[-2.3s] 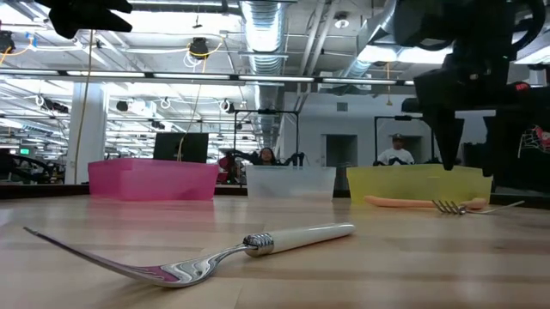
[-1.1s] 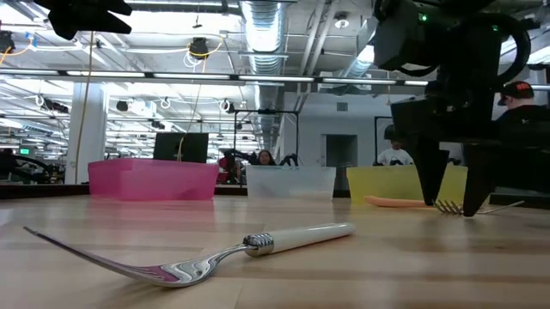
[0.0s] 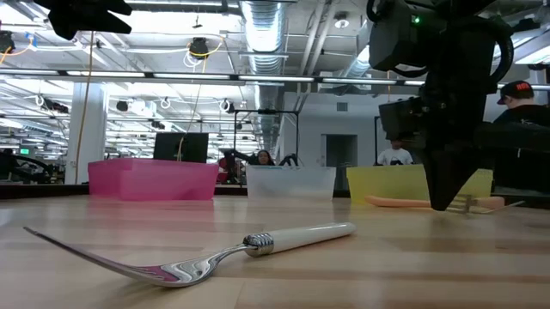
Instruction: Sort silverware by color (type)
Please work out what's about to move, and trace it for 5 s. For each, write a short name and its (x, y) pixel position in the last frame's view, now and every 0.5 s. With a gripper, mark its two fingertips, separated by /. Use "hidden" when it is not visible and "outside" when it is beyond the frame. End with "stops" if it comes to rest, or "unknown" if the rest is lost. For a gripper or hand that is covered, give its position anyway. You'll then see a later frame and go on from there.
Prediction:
fork with orange handle: (473, 204) (426, 171) (379, 138) (315, 87) (226, 7) (204, 31) (181, 55) (159, 80) (163, 115) (165, 137) (166, 141)
robot's right gripper: (441, 206)/(440, 206) (424, 195)/(423, 195) (372, 131)/(372, 131) (282, 16)/(282, 16) outside outside outside (169, 23)/(169, 23) (153, 79)/(153, 79) (161, 84)/(161, 84) (167, 82)/(167, 82)

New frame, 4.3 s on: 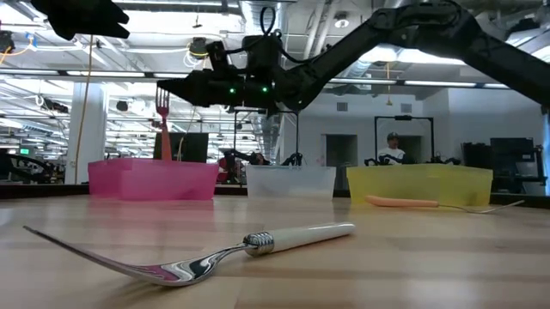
fork with orange handle: (165, 136) (165, 139) (166, 143) (165, 146) (165, 150) (164, 152) hidden hidden hidden hidden hidden
robot's left gripper: (128, 34)/(128, 21) (129, 33)/(130, 21) (128, 34)/(129, 22) (128, 34)/(129, 23) (128, 34)/(129, 23) (128, 35)/(128, 24) (127, 37)/(127, 25) (127, 37)/(128, 23) (130, 29)/(132, 13) (137, 10)/outside (145, 14)/outside
robot's right gripper: (159, 81)/(160, 81) (162, 84)/(162, 84) (167, 91)/(167, 91) (167, 92)/(167, 92) (165, 96)/(167, 98) (167, 93)/(172, 99) (180, 52)/(183, 61) outside outside outside outside

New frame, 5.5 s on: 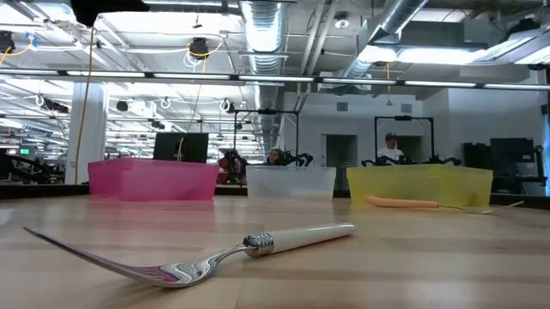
robot's left gripper: (148, 9)/outside outside (144, 1)/outside outside outside outside (147, 9)/outside stops
robot's right gripper: outside outside outside outside (496, 82)/(481, 108) (481, 157)/(478, 163) (468, 184)/(469, 183) (463, 199)/(464, 195) (445, 203)/(446, 196) (444, 210)/(444, 203) (435, 210)/(434, 203)

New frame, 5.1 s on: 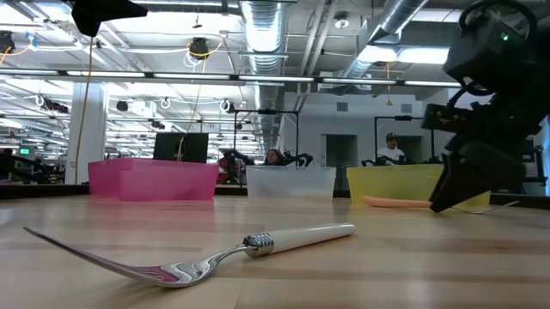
fork with orange handle: (437, 205) (432, 205) (431, 205) (411, 192) (379, 154) (361, 118) (349, 90) (329, 65) (264, 55) (205, 57) (177, 67)
robot's right gripper: (433, 212)/(432, 205) (430, 216)/(430, 212) (427, 213)/(426, 211) (410, 198)/(410, 199) (372, 155)/(372, 156) (354, 119)/(354, 121) (348, 91)/(348, 94) (325, 61)/(325, 64) (259, 58)/(259, 61) (199, 57)/(200, 60) (169, 69)/(171, 71)

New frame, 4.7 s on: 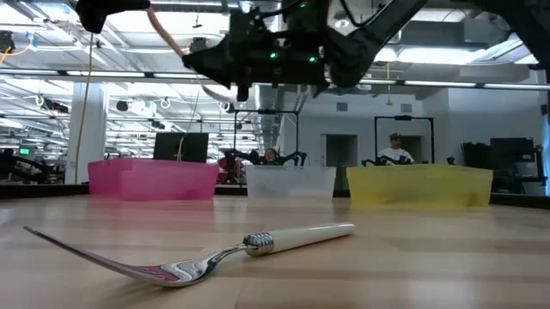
fork with orange handle: (187, 59) (171, 72) (161, 87) (162, 102) (167, 114) (168, 126) (169, 134) (168, 151) (168, 153) hidden hidden
robot's right gripper: (184, 58)/(185, 60) (164, 73)/(165, 75) (158, 85)/(160, 87) (164, 98)/(166, 100) (165, 114)/(167, 116) (166, 122)/(168, 124) (165, 138)/(167, 139) (163, 149)/(166, 150) stops

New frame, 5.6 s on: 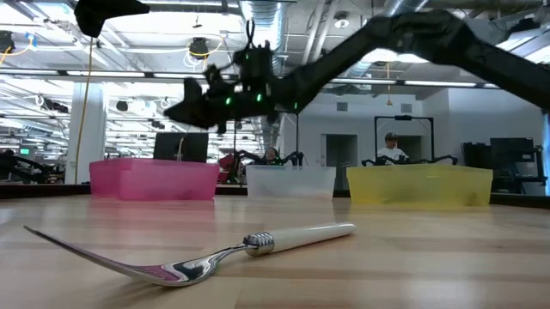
robot's left gripper: (149, 9)/outside (149, 9)/outside outside outside outside outside outside stops
robot's right gripper: (164, 109)/(170, 114) (236, 28)/(238, 31) outside outside outside (331, 43)/(312, 53) (310, 64)/(281, 76) (315, 82)/(281, 90) (323, 136)/(282, 132) (313, 118)/(271, 115) (310, 140)/(256, 141)

